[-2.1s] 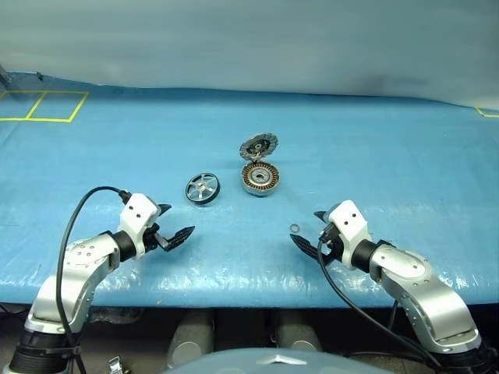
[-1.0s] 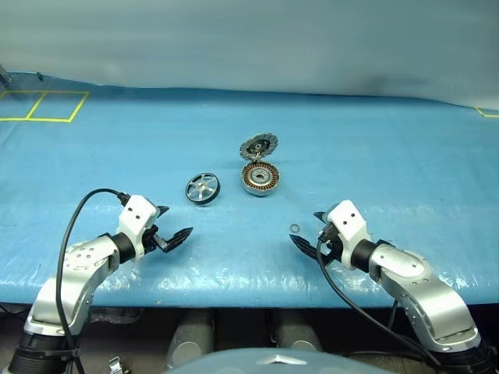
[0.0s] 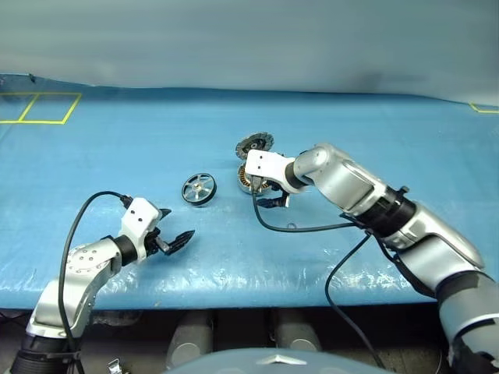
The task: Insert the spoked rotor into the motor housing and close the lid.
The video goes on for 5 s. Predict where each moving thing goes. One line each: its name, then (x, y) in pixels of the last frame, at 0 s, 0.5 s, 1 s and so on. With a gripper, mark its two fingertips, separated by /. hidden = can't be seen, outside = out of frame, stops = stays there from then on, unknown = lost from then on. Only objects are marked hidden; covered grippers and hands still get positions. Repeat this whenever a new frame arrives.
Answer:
motor housing with copper coils: (257, 178) (257, 178) (255, 178) (248, 199) (246, 216) (248, 223) stops
round metal motor lid: (254, 146) (254, 146) (253, 148) (248, 167) (243, 182) (239, 189) stops
small metal ring: (292, 228) (292, 228) (290, 227) (288, 226) hidden hidden hidden (292, 228) (292, 228) (294, 223) (289, 216)
left gripper: (172, 210)/(195, 231) (172, 212)/(195, 233) (175, 213)/(199, 235) (178, 214)/(201, 235) (180, 214)/(203, 235) (182, 214)/(206, 235) stops
right gripper: (259, 175)/(256, 203) (257, 172)/(253, 203) (254, 176)/(250, 193) (249, 196)/(245, 215) (248, 213)/(244, 236) (250, 221)/(246, 250) (262, 200)/(253, 232) (308, 209)/(286, 225) (303, 213)/(281, 224) (301, 214)/(285, 221) (291, 211)/(283, 216)

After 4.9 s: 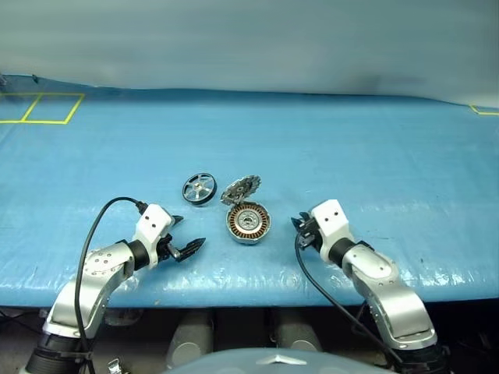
small metal ring: (297, 218) (255, 207) (246, 216) (247, 217) stops
left gripper: (184, 217)/(206, 238) (186, 216)/(207, 237) (186, 216)/(207, 238) (186, 216)/(208, 238) (186, 216)/(208, 238) (186, 217)/(209, 238) (187, 217)/(209, 238) (187, 217)/(209, 238) (187, 217)/(209, 238) (187, 217)/(209, 238) (184, 202)/(201, 225)
right gripper: (299, 213)/(291, 217) (258, 202)/(252, 210) (246, 209)/(239, 216) (249, 210)/(243, 216) (251, 211)/(247, 216) (247, 216)/(244, 219) (247, 215)/(244, 218) (248, 215)/(245, 218) (246, 215)/(243, 219) (245, 216)/(242, 219) (249, 218)/(247, 221)

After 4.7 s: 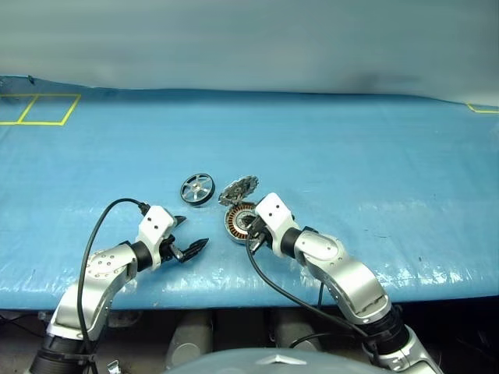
left gripper: (187, 217)/(209, 238) (181, 192)/(196, 217) (179, 170)/(186, 196) (184, 175)/(188, 194) (189, 180)/(189, 192) (193, 183)/(190, 191) (196, 185)/(194, 192) (200, 187)/(198, 193) (204, 188)/(202, 194) (207, 190)/(204, 196) (203, 193)/(201, 200)
right gripper: (245, 216)/(242, 219) (253, 219)/(250, 222) (257, 223)/(256, 226) (260, 228)/(259, 231) (263, 232)/(262, 235) (266, 236)/(264, 239) (265, 236)/(264, 240) (264, 237)/(263, 240) (263, 235)/(261, 238) stops

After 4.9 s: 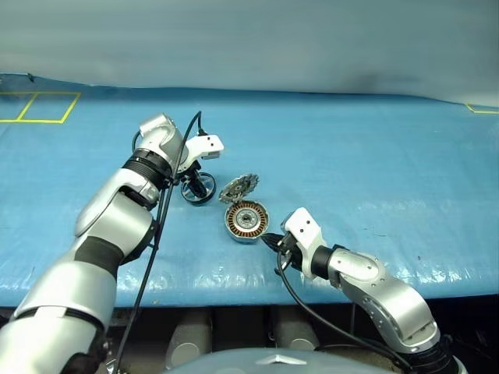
spoked rotor: (198, 188) (189, 206) (179, 224) (203, 240) (235, 226) (244, 215) (245, 216) (246, 217) (242, 214) (242, 218) (247, 220)
left gripper: (206, 191)/(203, 197) (194, 204)/(193, 214) (182, 217)/(183, 230) (201, 230)/(203, 249) (231, 218)/(235, 236) (241, 210)/(243, 225) (244, 212)/(245, 225) (248, 214)/(246, 226) (245, 212)/(242, 224) (243, 217)/(240, 229) (251, 221)/(249, 242)
right gripper: (261, 234)/(260, 237) (265, 232)/(263, 236) (268, 231)/(267, 234) (273, 226)/(271, 229) (273, 231)/(272, 234) (270, 236)/(269, 239) (270, 236)/(269, 239) (270, 237)/(268, 240) (269, 237)/(267, 240) (267, 237)/(266, 240) (272, 234)/(271, 237)

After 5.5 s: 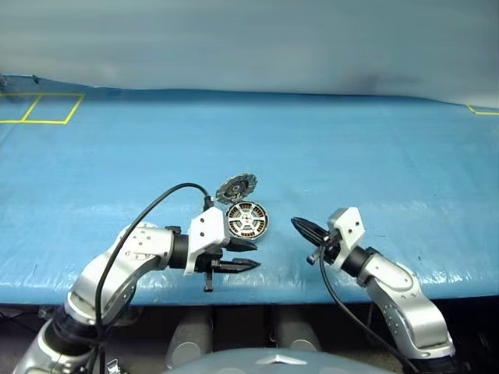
round metal motor lid: (236, 189) (238, 189) (236, 189) (237, 191) (238, 193) (242, 204) (247, 214) (249, 221) stops
left gripper: (258, 248)/(261, 265) (212, 232)/(213, 235) (186, 183)/(188, 186) (210, 163)/(212, 166) (237, 172)/(237, 175) (247, 189)/(247, 192) (257, 207)/(257, 210) (263, 220)/(263, 223) (253, 221)/(254, 224) (223, 223)/(223, 226) (211, 221)/(212, 224)
right gripper: (293, 217)/(291, 221) (249, 204)/(247, 208) (238, 210)/(237, 213) (247, 216)/(245, 220) (261, 226)/(259, 229) (269, 229)/(267, 232) (278, 233)/(276, 236) (285, 220)/(279, 225) (272, 192)/(253, 205) (258, 194)/(233, 212) (250, 201)/(228, 222)

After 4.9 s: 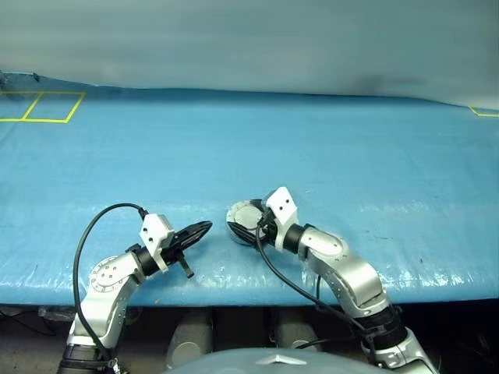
left gripper: (211, 222)/(212, 224) (211, 218)/(211, 221) (209, 213)/(211, 217) (217, 208)/(218, 211) (228, 199)/(230, 202) (223, 206)/(225, 210) (216, 223)/(217, 226) (214, 226)/(216, 229) (215, 227)/(217, 230) (217, 229)/(218, 232) (218, 230)/(219, 233)
right gripper: (249, 201)/(227, 222) (252, 203)/(234, 221) (249, 204)/(231, 222) (246, 204)/(229, 224) (246, 206)/(230, 228) (245, 206)/(228, 225) (243, 206)/(228, 226) stops

